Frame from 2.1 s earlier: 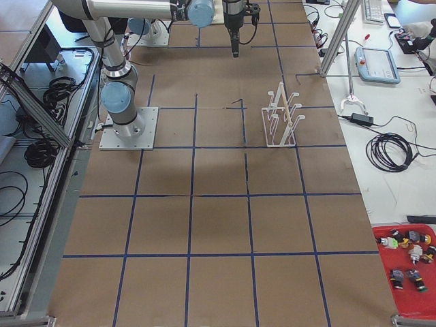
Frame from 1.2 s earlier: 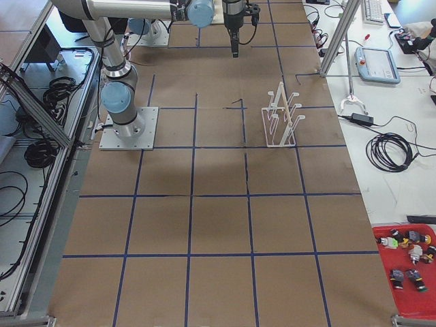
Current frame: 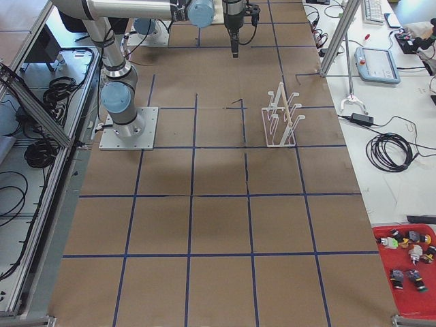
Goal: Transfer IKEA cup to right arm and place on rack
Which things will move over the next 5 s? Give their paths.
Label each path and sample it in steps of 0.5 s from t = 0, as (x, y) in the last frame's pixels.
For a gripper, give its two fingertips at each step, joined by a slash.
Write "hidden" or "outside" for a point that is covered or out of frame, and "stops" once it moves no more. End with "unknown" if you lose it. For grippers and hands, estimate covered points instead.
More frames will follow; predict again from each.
robot's left gripper: outside outside outside/(234, 1) (231, 5)/(231, 12) (230, 8)/(230, 15) (230, 11)/(230, 16) (233, 10)/(233, 11) outside outside outside outside
robot's right gripper: (236, 43)/(236, 57) (237, 42)/(237, 56) (248, 35)/(248, 51) (260, 20)/(258, 39) (273, 9)/(269, 29) (280, 0)/(275, 22) (272, 3)/(266, 25) (256, 10)/(251, 30) (247, 9)/(242, 28) (245, 11)/(240, 29) (246, 15)/(240, 32)

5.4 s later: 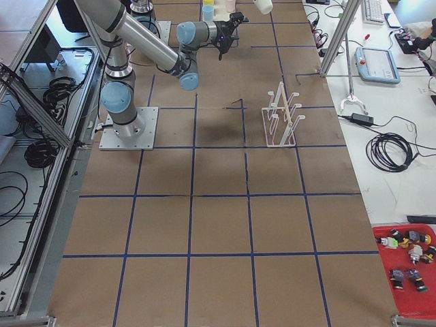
white cup: (262, 3) (248, 13) (247, 15) (245, 16) (243, 18) (244, 17) (244, 17) (244, 17) (244, 17) (246, 18) (255, 22)
robot's left gripper: (259, 0)/(258, 0) (241, 12)/(241, 12) (236, 14)/(236, 14) (236, 14)/(236, 14) (236, 14)/(236, 14) (236, 14)/(236, 14) (236, 14)/(236, 14) (237, 14)/(235, 14) (241, 13)/(233, 13) (246, 7)/(234, 8) outside
robot's right gripper: (248, 21)/(239, 36) (251, 17)/(242, 33) (250, 17)/(241, 32) (249, 18)/(239, 32) (250, 15)/(240, 30) (252, 13)/(242, 27) (252, 13)/(242, 27) (252, 13)/(244, 24) (252, 13)/(244, 23) (252, 12)/(245, 23) (263, 16)/(255, 27)

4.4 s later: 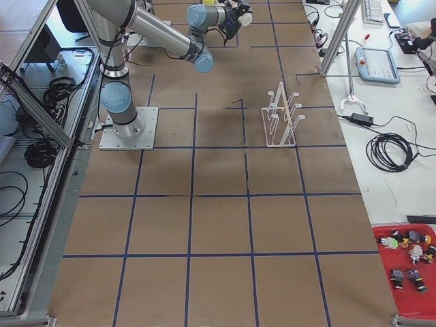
white cup: (244, 17) (253, 21) (265, 28) (280, 39) (295, 51) (297, 62) (299, 73) (301, 84) (297, 92) (294, 99) (294, 99)
robot's left gripper: (245, 9)/(233, 9) outside outside outside outside outside outside outside outside/(205, 0) (208, 4)/(207, 11) (207, 10)/(206, 17)
robot's right gripper: (252, 12)/(244, 23) (259, 14)/(251, 25) (273, 19)/(267, 33) (287, 31)/(284, 47) (299, 46)/(301, 60) (305, 64)/(309, 76) (305, 79)/(308, 89) (305, 77)/(308, 88) (304, 80)/(307, 90) (303, 81)/(306, 92) (302, 76)/(306, 91)

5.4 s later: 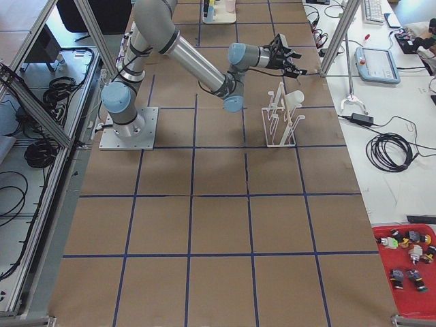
light blue cup: (208, 14) hidden hidden hidden hidden hidden hidden (256, 8) (251, 11) stops
robot's left gripper: (208, 11)/(207, 17) (209, 13)/(209, 14) outside outside outside outside outside (249, 8)/(249, 8) (244, 12)/(244, 12) stops
robot's right gripper: (302, 58)/(306, 73) (292, 33)/(296, 51) (278, 19)/(279, 40) (268, 12)/(266, 34) (258, 13)/(253, 32) (254, 14)/(249, 33) (255, 14)/(249, 33) (255, 19)/(249, 37) (255, 21)/(246, 37) (253, 19)/(243, 34) (253, 15)/(244, 31)

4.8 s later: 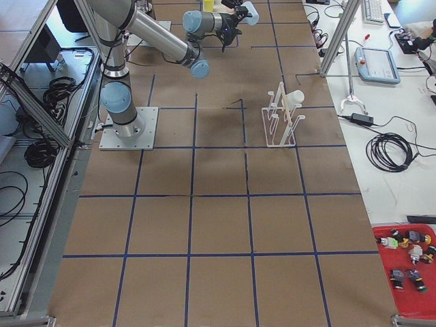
light blue cup: (250, 14) (250, 15) (250, 17) (250, 18) (251, 19) (253, 20) (256, 22) (264, 26) (280, 35) (293, 55) (306, 76)
robot's left gripper: (243, 14)/(243, 14) (243, 15)/(242, 15) (243, 15)/(242, 15) (243, 15)/(242, 15) (243, 14)/(242, 14) (245, 13)/(242, 13) (249, 7)/(236, 8) outside outside outside/(262, 2) outside
robot's right gripper: (252, 17)/(242, 32) (256, 12)/(246, 28) (258, 11)/(248, 26) (257, 11)/(248, 26) (256, 13)/(250, 24) (256, 12)/(249, 24) (258, 13)/(251, 24) (271, 21)/(265, 34) (286, 28)/(282, 43) (301, 44)/(301, 59) (314, 69)/(317, 82)

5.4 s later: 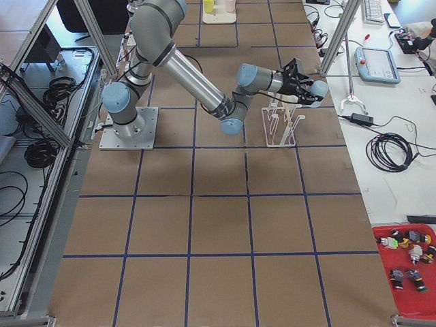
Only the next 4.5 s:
light blue cup: (316, 93) (313, 104) (309, 113) (303, 119) (299, 123) stops
robot's right gripper: (319, 86)/(322, 98) (317, 101)/(319, 113) (312, 104)/(315, 117) (309, 107)/(310, 119) (308, 102)/(311, 119) (314, 93)/(317, 111) (306, 81)/(308, 99) (278, 74)/(278, 90) (261, 53)/(261, 68) (247, 42)/(246, 56)

